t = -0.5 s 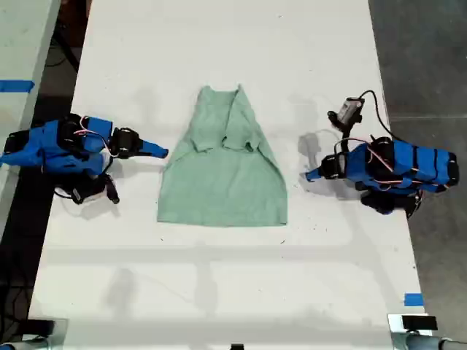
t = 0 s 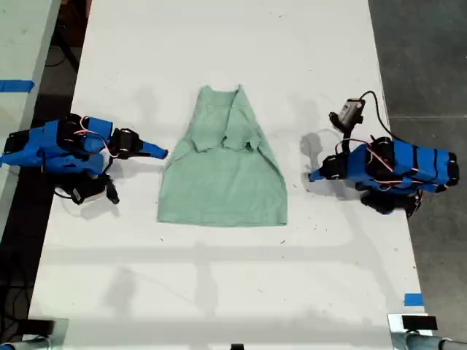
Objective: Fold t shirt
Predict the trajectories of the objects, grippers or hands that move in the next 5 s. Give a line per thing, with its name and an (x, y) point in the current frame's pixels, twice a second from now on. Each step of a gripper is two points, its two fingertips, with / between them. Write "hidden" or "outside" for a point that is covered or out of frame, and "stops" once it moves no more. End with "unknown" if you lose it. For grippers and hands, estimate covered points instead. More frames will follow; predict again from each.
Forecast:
robot's left gripper: (169, 157)/(169, 157) (169, 157)/(169, 157) (169, 157)/(169, 157) (169, 157)/(169, 157) (169, 157)/(169, 157) (169, 157)/(169, 157) (167, 158)/(167, 158) (163, 163)/(164, 162) stops
robot's right gripper: (310, 178)/(310, 178) (303, 175)/(304, 175) (284, 196)/(292, 196) (290, 192)/(291, 192) (236, 196)/(239, 195) (248, 191)/(253, 190) (302, 180)/(303, 180) stops

